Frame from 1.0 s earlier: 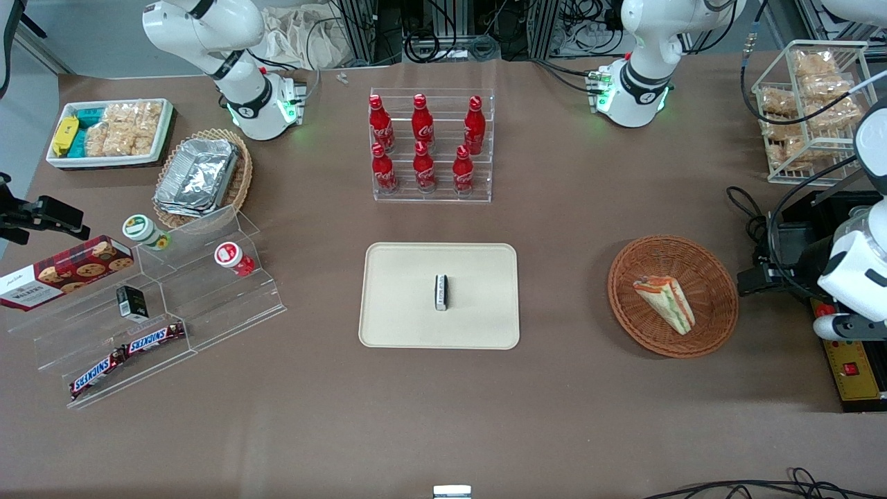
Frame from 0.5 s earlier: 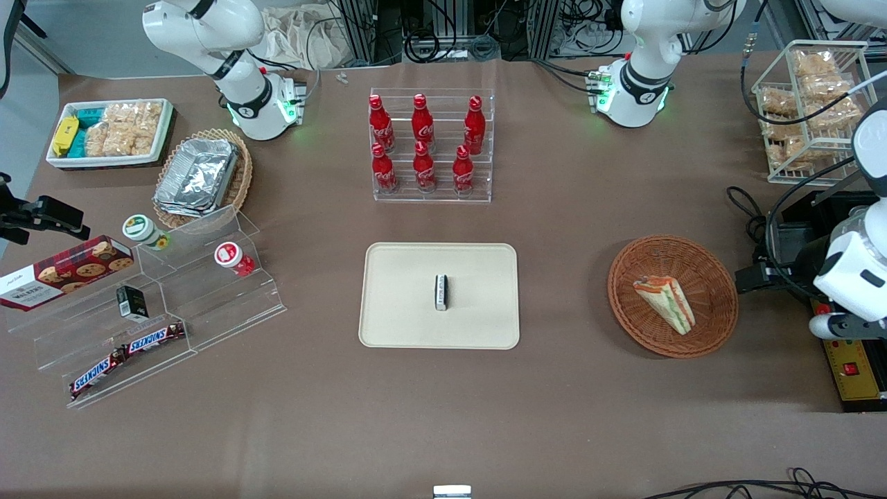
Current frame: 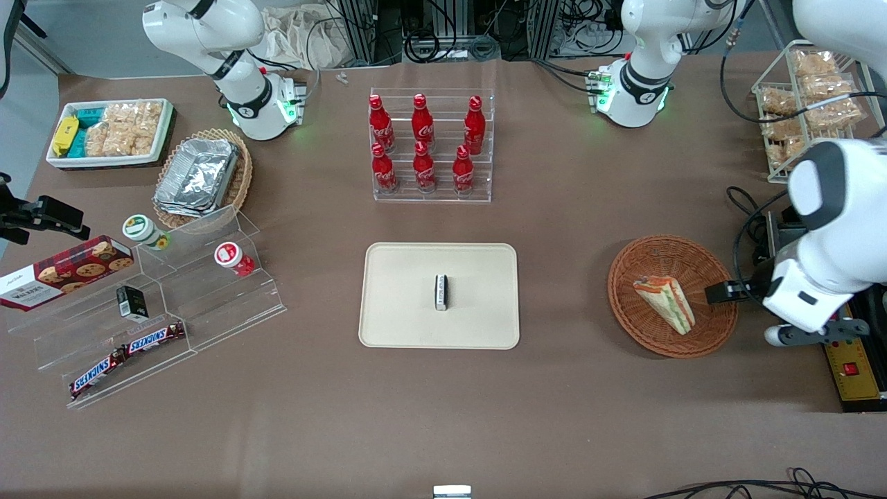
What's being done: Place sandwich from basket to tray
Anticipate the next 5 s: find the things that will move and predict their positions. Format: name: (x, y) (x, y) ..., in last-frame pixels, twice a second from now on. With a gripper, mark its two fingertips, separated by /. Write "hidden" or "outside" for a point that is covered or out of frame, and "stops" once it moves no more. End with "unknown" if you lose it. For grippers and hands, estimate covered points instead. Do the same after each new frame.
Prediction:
wrapped triangular sandwich: (667, 302) (667, 302) (667, 302) (667, 302) (667, 302) (667, 302) (667, 302) (676, 298) (685, 284) (657, 280) hidden
gripper: (712, 307)/(760, 302) (695, 302)/(733, 288) (678, 309)/(706, 286) (671, 316)/(693, 290) (676, 320)/(699, 293) (671, 317)/(694, 291) (665, 313)/(682, 293) (670, 306)/(678, 297) (700, 291)/(707, 285) (640, 282)/(648, 279) (557, 295)/(565, 293)

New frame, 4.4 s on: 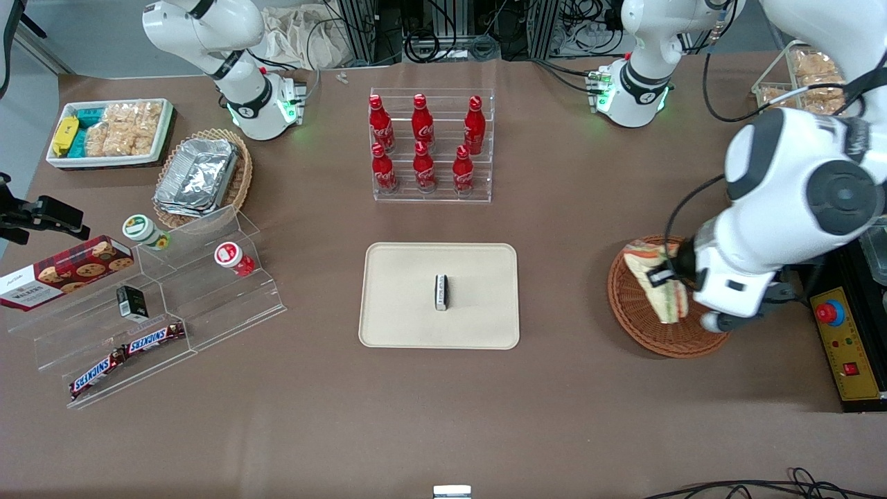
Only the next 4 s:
wrapped triangular sandwich: (657, 280) hidden hidden hidden hidden (496, 305) stops
gripper: (659, 284)/(667, 280) (582, 289)/(590, 287) (507, 306)/(514, 305) (493, 305)/(500, 305) (492, 306)/(510, 305) (503, 302)/(542, 298) (573, 280)/(621, 280) (675, 277)/(731, 279) (703, 275)/(761, 274)

